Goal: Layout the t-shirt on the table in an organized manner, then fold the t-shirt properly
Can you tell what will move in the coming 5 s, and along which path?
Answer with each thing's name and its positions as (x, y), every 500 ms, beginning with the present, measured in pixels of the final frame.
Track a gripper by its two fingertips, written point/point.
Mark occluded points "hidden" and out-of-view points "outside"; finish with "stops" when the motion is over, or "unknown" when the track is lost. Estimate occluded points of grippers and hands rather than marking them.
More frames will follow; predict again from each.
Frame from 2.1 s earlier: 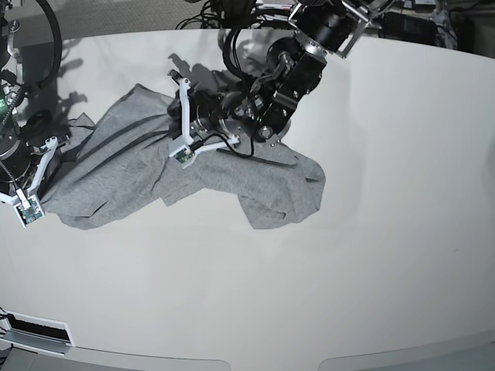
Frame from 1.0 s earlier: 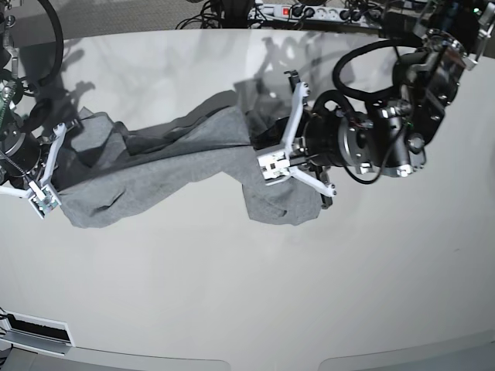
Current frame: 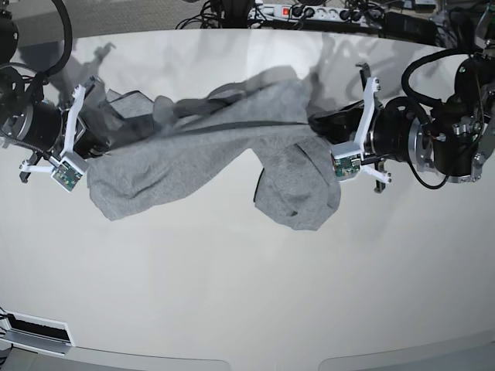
grey t-shirt: (210, 151) (213, 152) (213, 152) (213, 152) (213, 152) (215, 152) (215, 151) (215, 152) (212, 157) (205, 165) (205, 165)
robot's left gripper: (321, 129)/(321, 127) (346, 194)/(331, 173) (361, 207)/(343, 188) (360, 206)/(343, 188) (353, 200)/(336, 182) (305, 137)/(295, 113) (291, 124)/(275, 104) (296, 115)/(296, 114) (295, 166)/(294, 165) (363, 273)/(362, 272) (363, 251)/(362, 251)
robot's right gripper: (108, 151)/(107, 153) (99, 185)/(76, 203) (179, 132)/(157, 161) (180, 130)/(157, 153) (174, 150)/(173, 152) (154, 208)/(152, 210) (152, 209)/(150, 211) (153, 208)/(151, 210) (96, 227)/(94, 228) (71, 236)/(69, 237) (76, 235)/(73, 236)

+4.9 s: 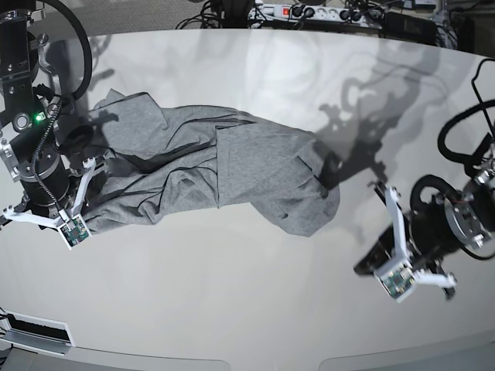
grey t-shirt: (205, 165) (206, 165) (207, 165) (210, 164) (215, 164) (219, 163) stops
robot's left gripper: (375, 283)/(375, 283) (308, 178)/(281, 151) (263, 169)/(229, 158) (243, 165)/(210, 157) (259, 160)/(226, 152) (253, 157)/(250, 157) (268, 199)/(264, 198) (302, 194)/(276, 183) (307, 172)/(299, 170) (333, 195)/(332, 194) (330, 193)/(329, 193)
robot's right gripper: (76, 235)/(73, 236) (82, 226)/(79, 228) (86, 223)/(84, 225) (89, 222)/(87, 223) stops

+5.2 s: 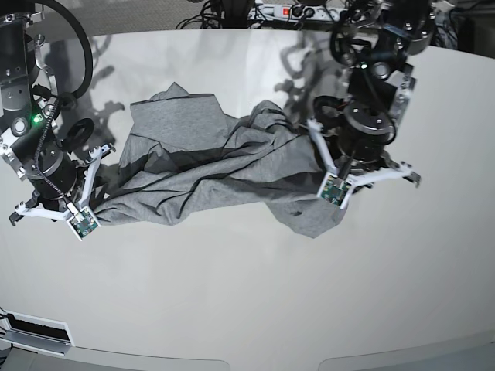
grey t-shirt: (221, 164) (233, 212) (232, 257) (211, 297) (199, 291) (208, 220) (217, 184) (211, 157) (208, 151) stops
robot's left gripper: (353, 201)/(351, 201) (421, 279)/(420, 278) outside outside outside (380, 188)/(379, 187) (382, 113)/(382, 112) (378, 72)/(378, 71) (396, 139)/(393, 126) (388, 164)/(382, 151) (354, 159)/(346, 147)
robot's right gripper: (89, 221)/(87, 223) (67, 245)/(64, 247) (27, 320)/(25, 321) outside (11, 295)/(10, 297) (59, 169)/(58, 172) (80, 85)/(79, 87) (76, 40)/(75, 42) (88, 33)/(84, 60) (86, 96)/(76, 122) (89, 130)/(68, 140)

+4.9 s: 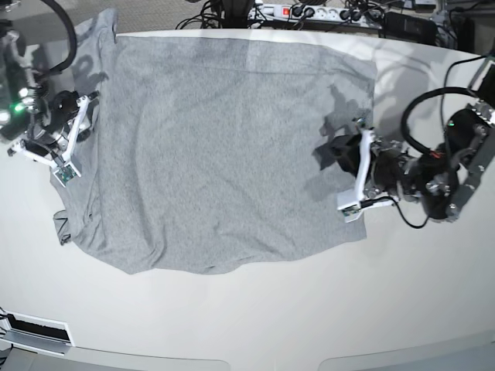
grey t-shirt: (207, 150) (207, 150) (207, 150) (205, 149) (203, 148) (206, 143) (210, 136) (214, 133) (216, 131) (216, 131) (210, 124)
robot's left gripper: (350, 164)/(342, 152) (364, 143)/(359, 138) (366, 146)/(366, 146) (368, 150)/(368, 149) (382, 151)/(382, 151) (392, 125)/(392, 125) (402, 101)/(401, 101) (400, 96)/(400, 96) (361, 144)/(361, 144) (362, 107)/(362, 106) (371, 103)/(370, 103)
robot's right gripper: (88, 134)/(67, 146) (92, 153)/(81, 155) (108, 150)/(107, 151) (94, 124)/(94, 124) (49, 121)/(48, 122) (94, 162)/(93, 163) (96, 115)/(95, 115) (93, 111)/(92, 112) (102, 162)/(101, 162) (98, 126)/(97, 126) (80, 74)/(79, 74)

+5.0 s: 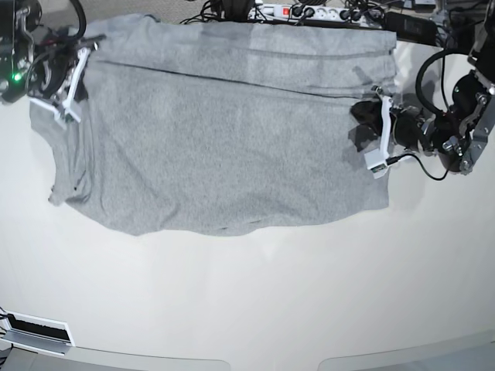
grey t-shirt: (210, 124) (214, 123) (218, 123) (221, 122) (219, 124) (217, 125) (219, 124) (222, 122) (222, 117) stops
robot's left gripper: (371, 103)/(370, 103) (394, 110)/(394, 110) (421, 159)/(409, 149) (417, 153)/(404, 143) (412, 151)/(400, 142) (412, 152)/(400, 142) (414, 153)/(402, 143) (417, 157)/(404, 147) stops
robot's right gripper: (80, 74)/(79, 74) (84, 176)/(83, 176) (88, 213)/(70, 217) (109, 211)/(94, 209) (134, 202)/(117, 205) (120, 210)/(117, 211) (93, 276)/(89, 277) (130, 201)/(127, 204) (147, 120)/(143, 124) (164, 133)/(140, 154) (148, 154)/(127, 168)

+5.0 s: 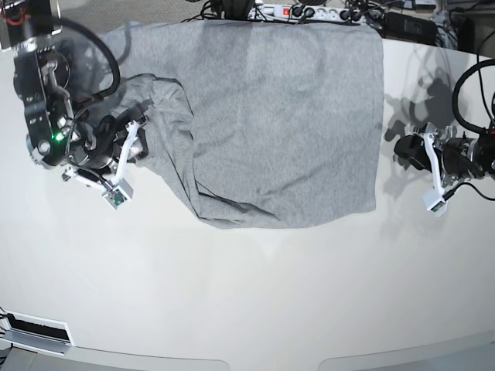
grey t-shirt: (222, 116) (223, 116) (224, 117) (224, 121) (220, 128) (217, 132) (215, 139) stops
robot's left gripper: (418, 160)/(404, 150) (417, 160)/(404, 150) (418, 160)/(404, 150) (418, 160)/(404, 150) (418, 160)/(404, 150) (418, 159)/(405, 150) (403, 156)/(390, 147) (405, 156)/(392, 146) stops
robot's right gripper: (148, 154)/(127, 168) (151, 151)/(145, 157) (154, 167)/(152, 168) (160, 201)/(159, 203) (141, 257)/(140, 259) (129, 259)/(127, 261) (164, 340)/(159, 344) (99, 311)/(74, 320) (124, 206)/(116, 211) (151, 227)/(150, 227) (147, 210)/(146, 211)

